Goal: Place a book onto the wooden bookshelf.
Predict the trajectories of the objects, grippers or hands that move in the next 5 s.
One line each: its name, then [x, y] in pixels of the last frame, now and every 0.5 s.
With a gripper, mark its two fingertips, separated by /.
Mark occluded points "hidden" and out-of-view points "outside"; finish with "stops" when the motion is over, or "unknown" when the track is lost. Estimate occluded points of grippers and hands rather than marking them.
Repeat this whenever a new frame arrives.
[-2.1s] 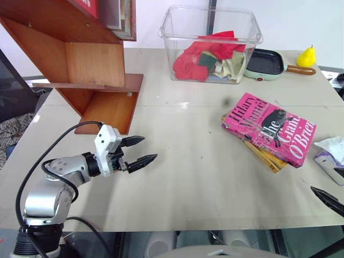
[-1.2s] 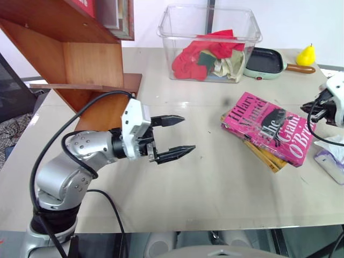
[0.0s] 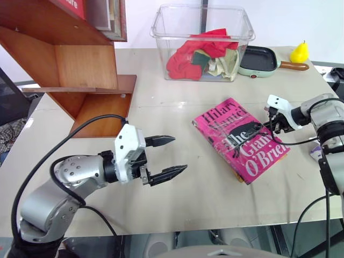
pink book: [241, 140] [240, 141] [238, 142] [236, 144] [238, 145] [237, 144] [240, 146] [241, 147] [238, 147] [215, 102] [198, 48]
yellow book: [241, 141] [242, 141] [242, 141] [243, 142] [245, 143] [244, 143] [247, 144] stops
left gripper: [175, 139]/[188, 166] [160, 142]/[171, 170] [158, 151]/[161, 181] [159, 153]/[165, 182] [168, 146]/[177, 170] [187, 146]/[190, 159] [214, 147]/[203, 158] [226, 143]/[216, 154] [224, 146]/[216, 152] [190, 103]/[188, 112] [159, 49]/[164, 63]
right gripper: [259, 126]/[264, 123] [262, 131]/[265, 127] [264, 137]/[266, 134] [266, 141]/[270, 133] [281, 161]/[291, 139] [286, 193]/[300, 159] [288, 192]/[307, 159] [288, 193]/[307, 161] [281, 195]/[299, 163] [269, 167]/[287, 136] [256, 136]/[274, 105]

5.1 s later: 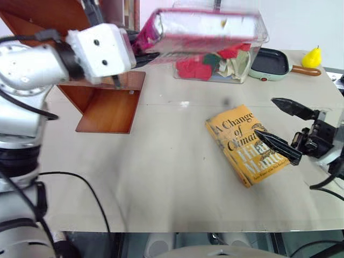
pink book: [195, 37] [133, 49] [108, 39] [88, 51] [86, 65] [95, 63] [86, 72] [80, 79] [80, 78] [86, 77] [90, 76]
yellow book: [248, 145] [241, 142] [238, 141] [239, 141] [241, 141] [244, 142] [243, 142] [243, 142] [243, 142] [245, 143] [247, 144]
left gripper: [153, 39]/[160, 54] [112, 46]/[114, 57] [88, 39]/[91, 52] [73, 52]/[76, 66] [78, 65]/[80, 78] [90, 64]/[91, 77] [83, 68]/[88, 91] [80, 71]/[90, 103] [125, 108]/[139, 135] [163, 129]/[171, 139] [177, 105]/[179, 110]
right gripper: [254, 130]/[271, 99] [247, 126]/[263, 96] [241, 122]/[257, 93] [237, 120]/[251, 92] [240, 123]/[253, 93] [245, 125]/[259, 93] [247, 121]/[261, 89] [249, 117]/[263, 85] [256, 131]/[270, 103] [268, 152]/[283, 128] [274, 153]/[291, 126]

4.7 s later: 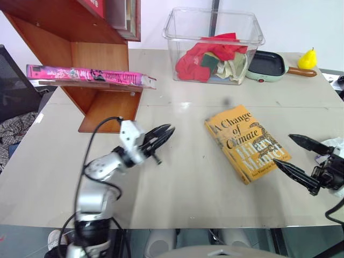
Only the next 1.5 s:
pink book: [90, 76] [90, 75] [81, 76] [80, 76]
left gripper: [171, 125]/[175, 128] [182, 92]/[181, 97] [157, 73]/[157, 80] [150, 116]/[162, 130]
right gripper: [273, 159]/[288, 135] [276, 149]/[293, 120] [276, 147]/[294, 117] [281, 161]/[297, 136]

